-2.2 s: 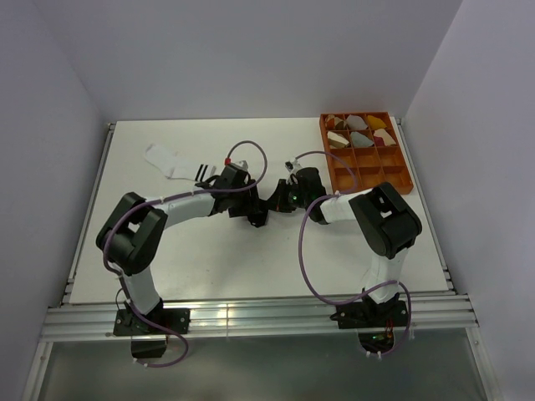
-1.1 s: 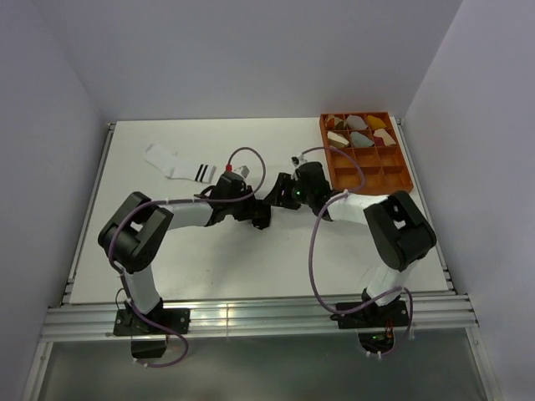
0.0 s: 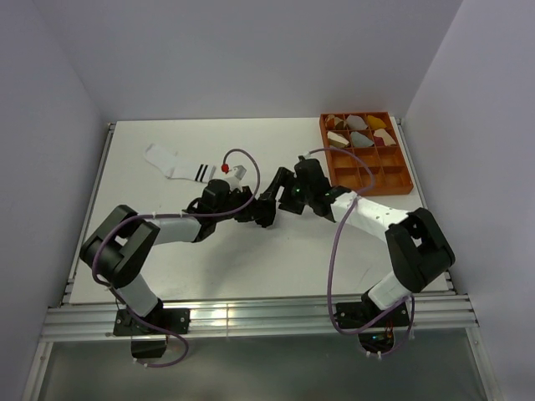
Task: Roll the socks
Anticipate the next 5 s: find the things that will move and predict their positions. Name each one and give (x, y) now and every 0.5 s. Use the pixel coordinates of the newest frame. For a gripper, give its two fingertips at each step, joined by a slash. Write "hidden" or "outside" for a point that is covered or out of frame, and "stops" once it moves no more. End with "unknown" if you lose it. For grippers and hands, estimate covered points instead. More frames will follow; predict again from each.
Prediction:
black rolled sock: (265, 213) (266, 212) (267, 211) (269, 211) (277, 207) (305, 195) (354, 172) (363, 173) (354, 179) stops
robot's left gripper: (265, 211)/(269, 211) (267, 209)/(271, 209) (267, 209)/(270, 209) (267, 209)/(272, 209) (263, 209)/(276, 209) (237, 195)/(255, 187) (168, 182)/(192, 169) (149, 195)/(175, 182) stops
robot's right gripper: (261, 197)/(279, 206) (258, 199)/(272, 206) (260, 201)/(269, 205) (264, 200)/(271, 203) (270, 199)/(276, 201) (302, 188)/(309, 190) (361, 160)/(369, 163) (364, 166)/(372, 167) (352, 171)/(360, 172) (347, 172)/(354, 174) (350, 172)/(356, 176)

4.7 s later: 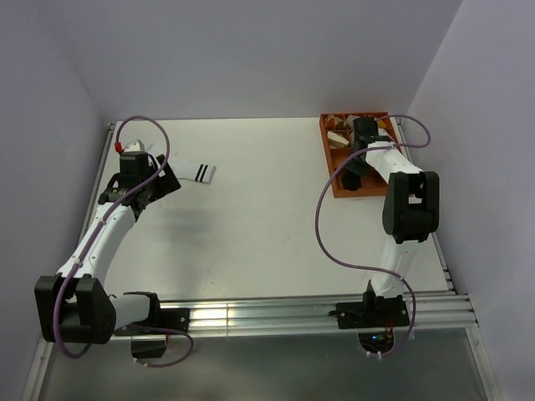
robot's left gripper: (150, 195)/(176, 182) (149, 194)/(175, 182) (149, 194)/(175, 182) (150, 195)/(176, 183) (151, 195)/(177, 183) (159, 192)/(184, 181) stops
robot's right gripper: (348, 172)/(355, 176) (349, 172)/(355, 176) (347, 174)/(352, 179) (346, 177)/(350, 182) (347, 177)/(352, 182) (348, 177)/(356, 185) (349, 177)/(359, 185) (353, 181)/(354, 182) (349, 184)/(352, 187) (346, 182)/(357, 189) (347, 182)/(360, 189)

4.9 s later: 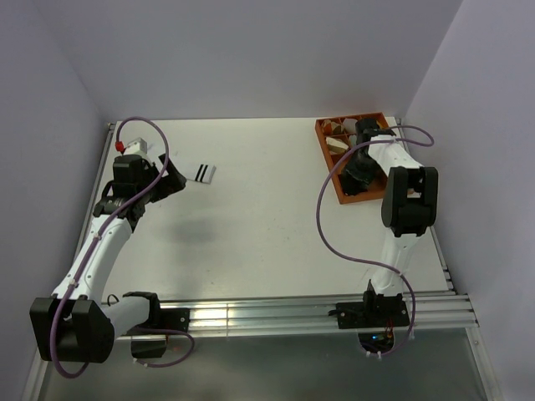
robot's left gripper: (159, 189)/(184, 179) (159, 189)/(184, 179) (159, 189)/(184, 179) (175, 187)/(197, 178) (281, 173)/(296, 173) (322, 175)/(327, 176) (337, 192)/(341, 193) (338, 190)/(343, 192) (341, 188)/(346, 190) (337, 192)/(339, 193) (336, 192)/(338, 192)
robot's right gripper: (347, 182)/(359, 189) (353, 185)/(353, 185) (349, 186)/(351, 187) (343, 184)/(353, 188) (336, 185)/(347, 191) (336, 185)/(346, 191) (335, 185)/(346, 191) (335, 186)/(346, 191) (335, 185)/(346, 191) (334, 185)/(346, 191) (335, 178)/(347, 184)

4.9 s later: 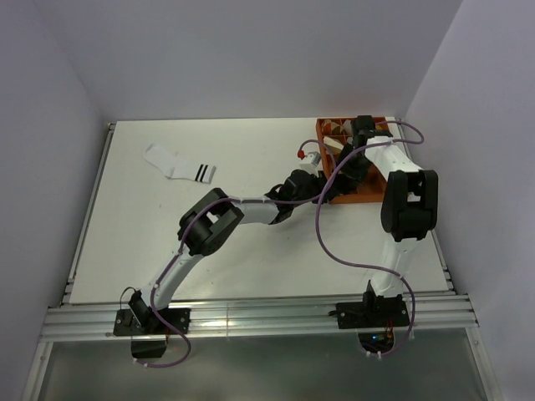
white sock with black stripes: (178, 165) (178, 165) (178, 165) (178, 165) (178, 165) (178, 165) (191, 167) (208, 170) (241, 204) (250, 222) (249, 220)
robot's left gripper: (336, 192)/(338, 192) (335, 192)/(337, 192) (328, 195)/(333, 196) (290, 189)/(304, 186) (219, 168)/(241, 156) (173, 175)/(195, 161) (185, 164)/(204, 156) (201, 172)/(220, 167) (260, 213)/(280, 218) (240, 214)/(264, 218) (236, 195)/(257, 194)
robot's right gripper: (335, 179)/(348, 186) (337, 182)/(345, 187) (335, 187)/(344, 191) (335, 188)/(344, 192) (339, 162)/(355, 169) (370, 137)/(399, 146) (367, 153)/(394, 158) (360, 155)/(386, 159) (348, 157)/(372, 161) (318, 171)/(340, 170) (303, 197)/(323, 194)

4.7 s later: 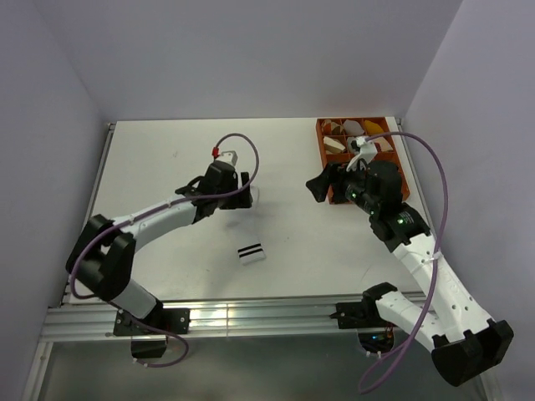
white sock with black stripes: (247, 224) (250, 216) (253, 208) stops
robot's left gripper: (229, 200)/(252, 200) (244, 191)/(265, 192) (260, 178)/(279, 183) (231, 159)/(254, 157) (154, 193)/(177, 180) (150, 197)/(172, 184) (150, 197)/(173, 184) (152, 197)/(174, 184) (151, 197)/(172, 184) (152, 197)/(173, 184) (158, 202)/(178, 190)
robot's right gripper: (308, 182)/(328, 180) (303, 202)/(322, 199) (284, 222)/(301, 213) (262, 235)/(275, 222) (243, 234)/(249, 227) (216, 239)/(222, 232) (230, 238)/(236, 224) (244, 243)/(248, 229) (245, 246)/(248, 233) (244, 242)/(246, 234) (234, 243)/(234, 242)

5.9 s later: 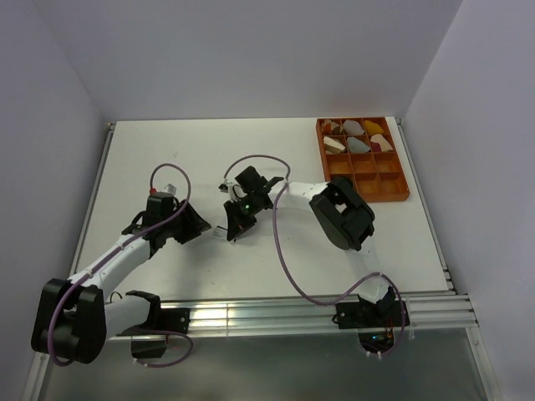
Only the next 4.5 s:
robot's left gripper: (200, 232)/(209, 225) (209, 238)/(212, 235) (208, 234)/(211, 231) (208, 234)/(213, 230) (210, 232)/(215, 227) (211, 233)/(218, 226) (212, 233)/(218, 226) (214, 230)/(219, 225) (213, 231)/(219, 224) (210, 233)/(213, 229)

